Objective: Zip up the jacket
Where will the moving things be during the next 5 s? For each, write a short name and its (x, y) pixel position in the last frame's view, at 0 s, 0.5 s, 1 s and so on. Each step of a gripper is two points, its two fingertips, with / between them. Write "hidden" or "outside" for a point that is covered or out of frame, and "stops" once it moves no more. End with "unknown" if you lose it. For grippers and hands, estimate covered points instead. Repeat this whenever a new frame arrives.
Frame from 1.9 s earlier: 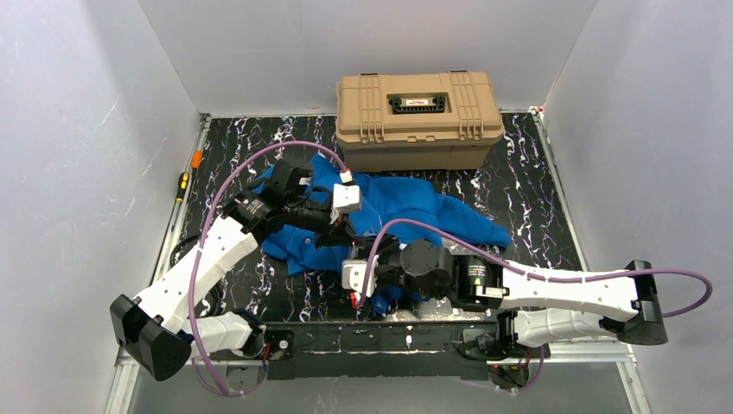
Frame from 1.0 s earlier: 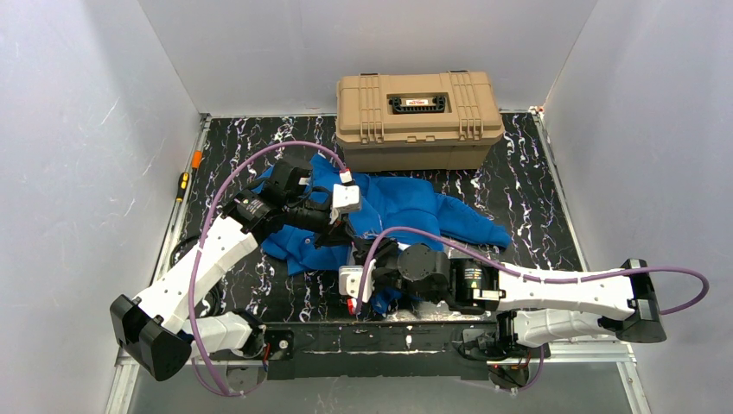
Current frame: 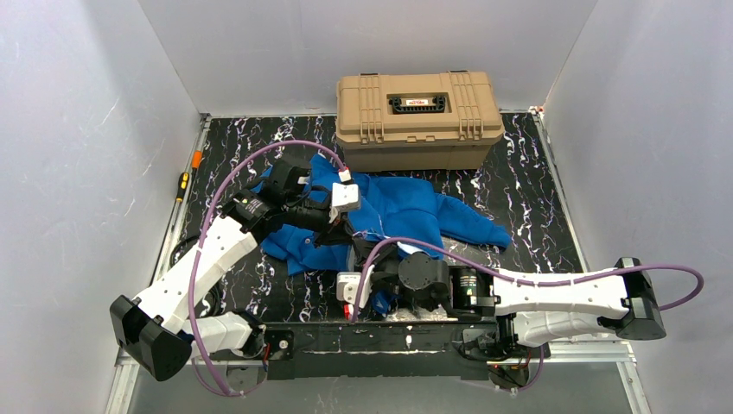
left gripper: (355, 237)/(353, 241) (355, 238)/(352, 242) (354, 237)/(352, 241) (356, 237)/(354, 242) (356, 239)/(353, 243) (353, 241)/(350, 245) (350, 235)/(345, 241) (358, 218)/(346, 233) stops
right gripper: (353, 238)/(355, 246) (353, 236)/(355, 244) (353, 234)/(357, 241) (367, 230)/(370, 236) (376, 229)/(384, 237) (379, 218)/(397, 232) (379, 217)/(383, 221) (377, 226)/(380, 230) (366, 223)/(369, 227) stops

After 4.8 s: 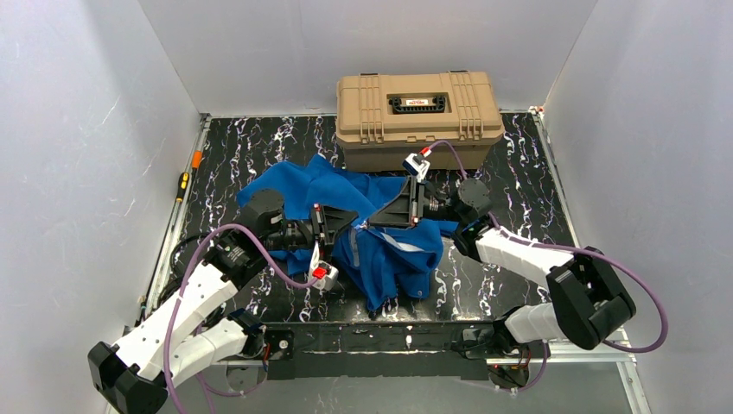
left gripper: (360, 214)/(346, 230) (360, 215)/(346, 230) (360, 215)/(346, 230) (360, 216)/(346, 231) (359, 216)/(346, 231) (359, 216)/(347, 232) (363, 215)/(353, 235) (369, 225)/(359, 238) (372, 229)/(365, 236) (365, 230)/(359, 236) (355, 231)/(350, 236)
right gripper: (366, 221)/(369, 225) (370, 220)/(372, 223) (366, 225)/(368, 229) (365, 226)/(368, 230) (365, 226)/(368, 231) (364, 227)/(367, 231) (370, 227)/(372, 230) (371, 227)/(374, 231) (374, 225)/(376, 228) (375, 218)/(378, 222) (376, 210)/(379, 214)

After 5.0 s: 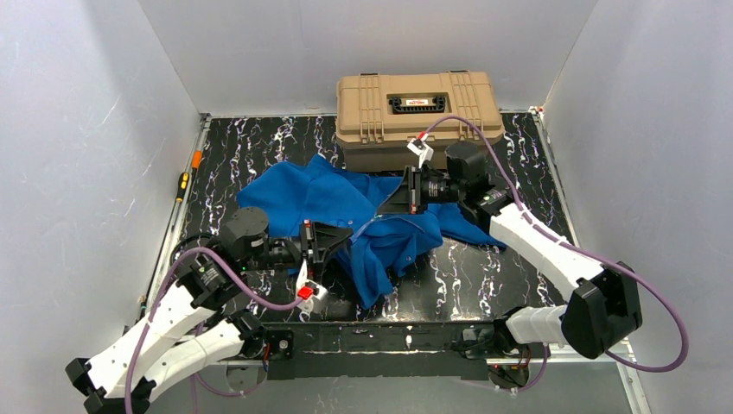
blue jacket: (364, 222) (364, 193) (370, 182) (382, 182) (394, 182) (393, 211) (393, 236) (391, 240) (390, 244) (394, 243) (407, 240)
left gripper: (354, 231)/(349, 236) (321, 166)/(320, 175) (263, 108)/(266, 122) (267, 113)/(271, 124) (271, 118)/(276, 127) (284, 193)/(285, 205) (304, 255)/(300, 268) (356, 231)/(352, 241) (408, 208)/(404, 214) (390, 195)/(385, 207) (348, 158)/(343, 183)
right gripper: (376, 209)/(379, 214) (408, 114)/(412, 118) (452, 72)/(456, 78) (472, 79)/(475, 87) (492, 88)/(493, 97) (468, 130)/(470, 137) (446, 166)/(449, 172) (441, 167)/(445, 172) (437, 168)/(440, 173) (436, 168)/(441, 174) (413, 170)/(422, 180)

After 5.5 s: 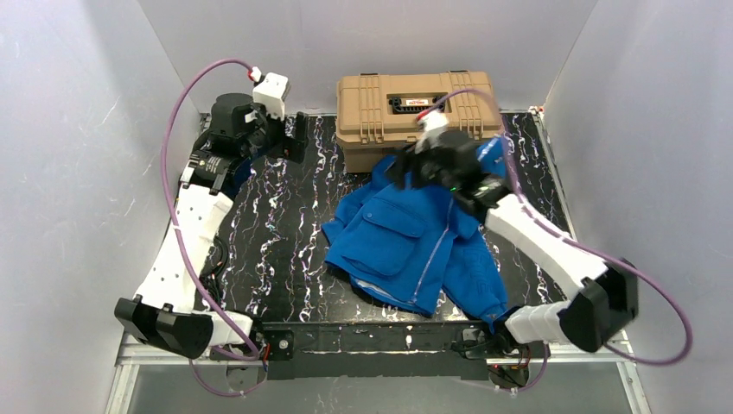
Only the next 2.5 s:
left gripper: (302, 118)/(299, 158) (267, 150)/(268, 186) (248, 172)/(254, 205) (258, 186)/(269, 214) (272, 201)/(280, 229) (281, 204)/(283, 232)
right gripper: (387, 172)/(401, 186) (443, 186)/(478, 200) (477, 196)/(524, 209) (476, 200)/(521, 211) (475, 204)/(521, 211) (475, 206)/(522, 209)

